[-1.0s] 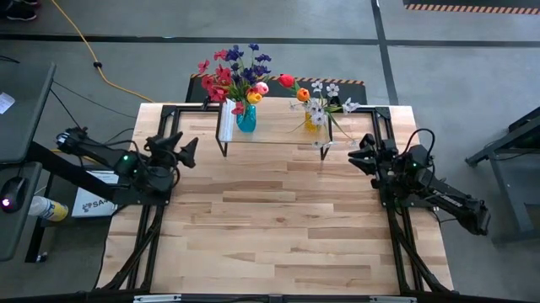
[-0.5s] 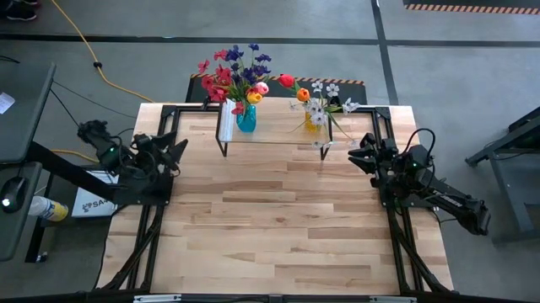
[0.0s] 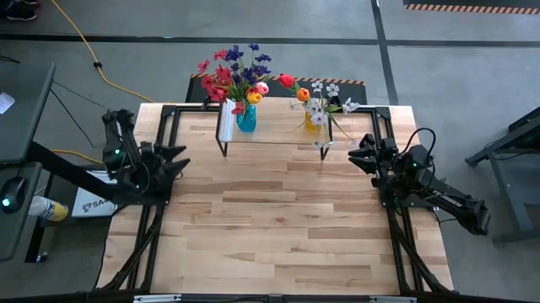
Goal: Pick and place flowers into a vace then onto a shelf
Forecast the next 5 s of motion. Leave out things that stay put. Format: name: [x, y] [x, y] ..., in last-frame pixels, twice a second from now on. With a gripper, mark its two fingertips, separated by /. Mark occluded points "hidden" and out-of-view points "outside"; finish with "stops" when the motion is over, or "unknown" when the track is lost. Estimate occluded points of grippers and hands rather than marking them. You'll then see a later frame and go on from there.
robot's left gripper: [186, 146]/[190, 159] [193, 164]/[193, 175] [199, 171]/[201, 181] [199, 159]/[207, 165] [194, 144]/[203, 151] [194, 134]/[204, 141] stops
robot's right gripper: [349, 158]/[348, 153] [350, 161]/[348, 156] [352, 160]/[350, 155] [353, 162]/[350, 157] [352, 164]/[350, 159] [347, 151]/[347, 146] [346, 144]/[347, 140] [348, 139]/[349, 135] stops

